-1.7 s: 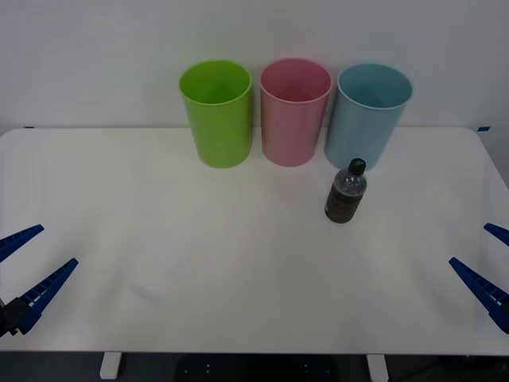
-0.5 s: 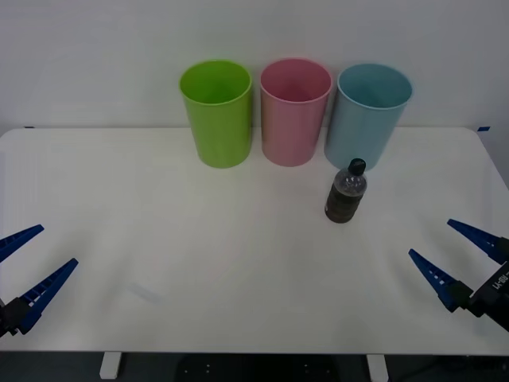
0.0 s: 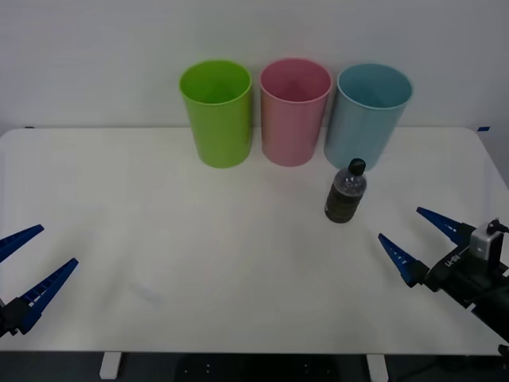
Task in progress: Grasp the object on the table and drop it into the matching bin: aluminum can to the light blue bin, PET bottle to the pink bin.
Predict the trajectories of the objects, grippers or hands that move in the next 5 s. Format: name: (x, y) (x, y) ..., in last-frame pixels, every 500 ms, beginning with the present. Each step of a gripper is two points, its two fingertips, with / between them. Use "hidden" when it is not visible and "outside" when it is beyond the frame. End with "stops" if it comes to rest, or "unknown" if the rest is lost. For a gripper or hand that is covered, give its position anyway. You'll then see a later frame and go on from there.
PET bottle with black cap: (346, 193) (346, 193) (346, 193) (346, 193) (346, 193) (345, 193) (345, 191) (346, 184) (352, 166) (350, 131) (348, 93)
robot's right gripper: (383, 235)/(418, 211) (358, 222)/(396, 203) (342, 215)/(381, 197) (327, 207)/(365, 191) (318, 201)/(355, 186) (324, 198)/(351, 186) (334, 191)/(342, 187) (334, 183)/(342, 180) (338, 168)/(346, 165) (338, 140)/(346, 137) (330, 98)/(338, 95)

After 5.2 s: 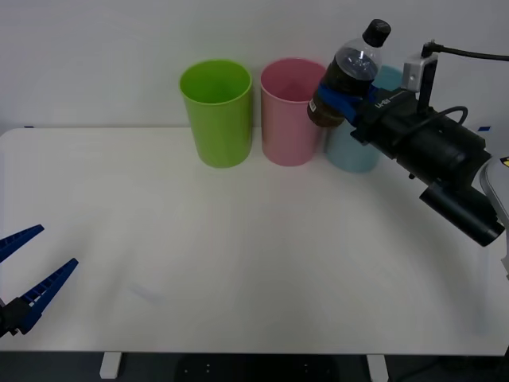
PET bottle with black cap: (347, 77) (331, 51) (311, 33) (306, 27) (299, 62) (293, 114) stops
robot's right gripper: (327, 83)/(335, 80) (314, 55)/(322, 52) (296, 40)/(304, 38) (291, 30)/(299, 29) (286, 31)/(305, 27) (276, 35)/(317, 26) (285, 47)/(327, 35) (302, 80)/(342, 60) (332, 129)/(370, 97) (359, 173)/(394, 135) (386, 212)/(417, 172)

